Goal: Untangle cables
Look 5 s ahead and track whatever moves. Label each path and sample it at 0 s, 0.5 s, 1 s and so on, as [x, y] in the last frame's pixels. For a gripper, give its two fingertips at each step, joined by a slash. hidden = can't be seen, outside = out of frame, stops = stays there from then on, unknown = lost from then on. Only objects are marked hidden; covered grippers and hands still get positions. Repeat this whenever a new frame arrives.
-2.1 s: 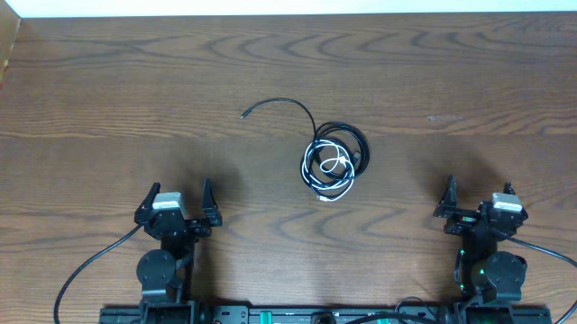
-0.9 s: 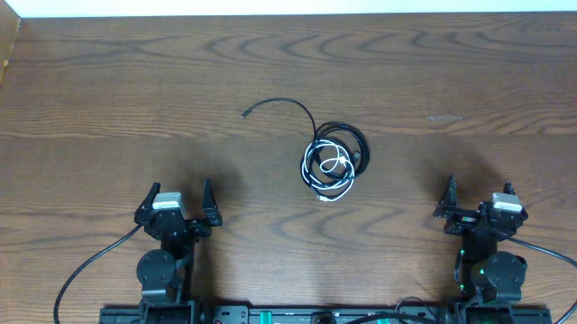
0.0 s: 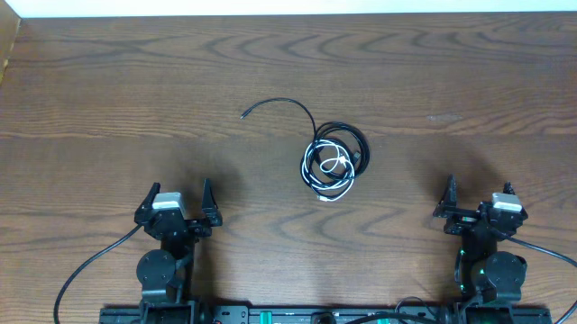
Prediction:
white cable: [329, 168] [329, 168] [329, 168] [329, 168] [329, 168] [329, 168] [329, 168] [335, 165] [356, 154] [378, 144] [385, 134]
long black cable: [328, 141] [328, 141] [328, 141] [328, 141] [328, 141] [328, 141] [328, 141] [333, 139] [351, 129] [369, 119] [384, 115]
short black cable: [326, 167] [326, 167] [326, 167] [326, 167] [326, 167] [326, 167] [326, 167] [332, 165] [354, 156] [375, 146] [382, 137]
robot's left gripper: [160, 184]/[207, 181] [162, 189]/[207, 183] [164, 176]/[209, 167] [165, 192]/[211, 181] [167, 171]/[213, 162] [213, 164]/[259, 167] [222, 171]/[267, 177] [222, 172]/[266, 178] [222, 172]/[266, 178] [226, 160]/[270, 165] [228, 162]/[271, 167]
robot's right gripper: [451, 177]/[504, 185] [449, 180]/[500, 187] [438, 174]/[489, 178] [433, 163]/[483, 166] [423, 149]/[470, 150] [380, 151]/[415, 147] [361, 152]/[383, 153] [366, 157]/[366, 157] [385, 121]/[385, 121] [390, 73]/[390, 73] [413, 42]/[413, 42]

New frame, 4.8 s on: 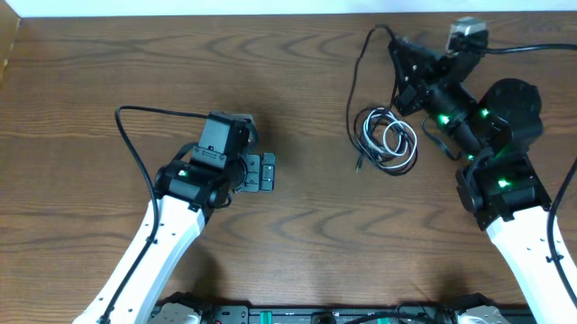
white cable: [389, 138] [380, 131] [379, 130] [378, 130] [378, 130] [377, 130] [377, 130] [377, 131] [373, 131] [350, 129] [347, 138]
long black cable: [379, 113] [391, 117] [396, 125] [394, 130] [393, 134] [393, 134] [393, 134] [393, 134] [389, 133] [347, 134] [345, 138]
short black cable: [387, 141] [377, 133] [376, 131] [376, 131] [376, 131] [375, 131] [375, 131] [374, 131] [371, 131] [337, 136] [336, 140]
robot's left gripper: [227, 162]/[271, 167] [228, 162]/[271, 166] [228, 162]/[271, 166] [228, 162]/[271, 166] [228, 162]/[271, 166] [228, 162]/[271, 166] [228, 162]/[271, 166] [228, 162]/[271, 166] [228, 163]/[271, 167] [228, 162]/[271, 167] [243, 158]/[285, 163]
robot's right gripper: [394, 42]/[394, 42] [450, 78]/[450, 78] [484, 96]/[495, 103] [404, 105]/[427, 108] [362, 115]/[375, 117] [367, 110]/[378, 114] [360, 114]/[371, 117] [361, 116]/[369, 119] [354, 123]/[354, 123] [358, 100]/[358, 100] [393, 126]/[393, 126]

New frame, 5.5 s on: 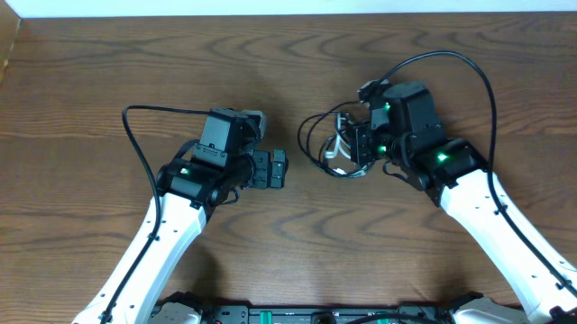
white cable: [343, 147] [339, 148] [334, 149] [333, 149] [333, 148] [333, 149] [333, 149] [333, 149] [333, 151] [341, 156] [383, 167]
long black cable: [343, 141] [339, 144] [336, 146] [334, 146] [334, 146] [334, 146] [334, 147] [334, 147] [335, 147] [342, 147] [365, 146]
short black cable: [334, 145] [329, 148] [324, 151] [321, 151] [320, 150] [320, 150] [321, 151] [321, 151] [322, 152] [329, 153] [359, 153]
robot's left gripper: [245, 158]/[287, 164] [274, 138]/[311, 139] [292, 139]/[324, 130] [310, 118]/[325, 104] [313, 120]/[321, 105] [313, 128]/[318, 114] [317, 126]/[323, 112] [317, 122]/[322, 109] [322, 119]/[323, 115] [292, 158]/[293, 157] [258, 145]/[265, 141]
robot's right gripper: [349, 131]/[349, 131] [372, 141]/[372, 141] [335, 123]/[335, 123] [331, 122]/[331, 122] [331, 122]/[331, 122] [330, 122]/[330, 122] [330, 121]/[330, 121] [330, 121]/[330, 121] [329, 121]/[329, 121] [364, 132]/[364, 132] [386, 127]/[386, 127]

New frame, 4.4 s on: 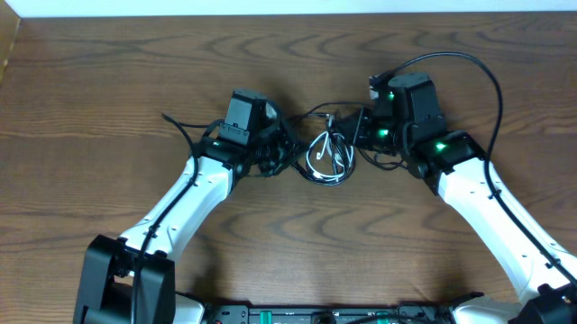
white cable: [330, 153] [386, 169] [370, 159] [360, 152] [363, 149] [364, 150] [365, 151] [362, 157] [341, 178] stops
long black cable: [335, 148] [366, 147] [361, 146] [357, 145] [362, 142] [363, 142] [365, 143] [362, 148] [344, 166] [341, 167] [338, 164]
short black cable: [322, 153] [360, 154] [355, 152] [352, 150] [354, 150] [355, 151] [357, 152] [353, 157] [327, 172] [325, 173] [322, 170]
robot's left gripper: [304, 150]/[305, 149] [247, 147]/[248, 146] [291, 144]/[313, 135] [289, 141]/[315, 135] [314, 134]/[341, 138] [332, 132]/[355, 139] [331, 140]/[346, 145] [343, 149]/[345, 149] [330, 153]/[331, 153] [329, 155]/[330, 155] [334, 151]/[336, 151]
robot's right gripper: [343, 126]/[343, 126] [412, 132]/[412, 132] [347, 140]/[347, 140] [361, 130]/[376, 132] [391, 142]/[406, 148] [391, 153]/[403, 158] [389, 154]/[401, 159] [388, 149]/[401, 154] [361, 138]/[374, 136] [333, 155]/[353, 146] [335, 151]/[350, 143]

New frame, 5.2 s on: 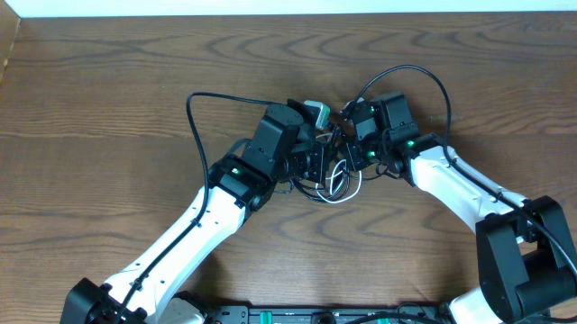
white cable: [338, 177] [330, 183] [334, 181] [340, 175] [345, 176] [345, 175] [355, 162] [365, 148] [347, 161] [329, 174] [318, 182]
long black cable: [335, 162] [331, 165] [332, 163] [333, 160] [334, 162] [330, 160] [326, 150] [322, 140] [318, 142] [314, 144] [312, 145]
short black cable: [321, 167] [316, 170] [318, 167] [320, 163] [320, 167] [316, 162] [308, 145] [300, 129] [303, 129] stops
robot's left gripper: [335, 150]/[336, 151] [320, 149]/[322, 149] [332, 151]/[334, 151] [324, 150]/[325, 150] [328, 153]/[329, 153] [335, 151]/[336, 152] [287, 128]/[288, 129] [259, 116]/[261, 116] [292, 100]/[293, 100] [301, 97]/[302, 97] [301, 98]/[302, 99]
robot's right gripper: [341, 146]/[341, 146] [333, 153]/[345, 148] [336, 146]/[346, 142] [343, 148]/[343, 148] [339, 141]/[353, 136] [337, 142]/[337, 142] [373, 150]/[373, 150] [431, 144]/[435, 145] [362, 140]/[388, 134] [335, 166]/[360, 148] [332, 174]/[354, 149]

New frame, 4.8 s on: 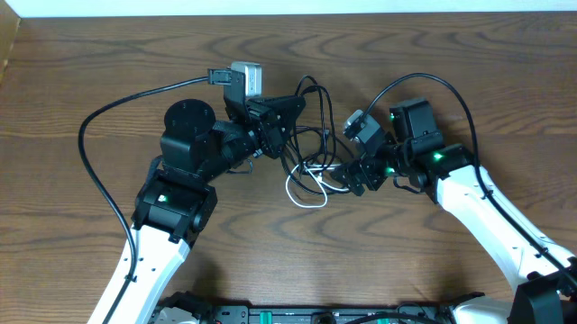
white cable: [318, 182] [318, 182] [332, 167] [406, 90] [563, 90] [507, 142] [549, 156] [548, 164] stops
long black cable: [312, 145] [312, 145] [313, 142] [340, 127] [334, 142] [334, 140] [334, 140] [333, 139] [327, 141] stops
short black cable: [307, 129] [307, 129] [306, 128] [281, 158] [266, 163] [268, 163] [268, 163] [272, 156] [263, 171] [257, 177] [257, 176]
robot's left gripper: [301, 98]/[302, 99] [301, 98]/[302, 99] [289, 109]/[291, 109] [231, 137]/[233, 137] [209, 143]/[210, 143] [232, 144]/[233, 144] [233, 145]/[234, 145] [236, 141]/[238, 140] [221, 108]/[254, 108] [204, 155]/[238, 153] [204, 159]/[237, 157]
robot's right gripper: [332, 174]/[355, 149] [331, 177]/[349, 154] [367, 148]/[367, 148] [509, 46]/[509, 46] outside outside outside [569, 100]/outside [402, 114]/[429, 114] [336, 144]/[364, 129] [307, 159]/[335, 168]

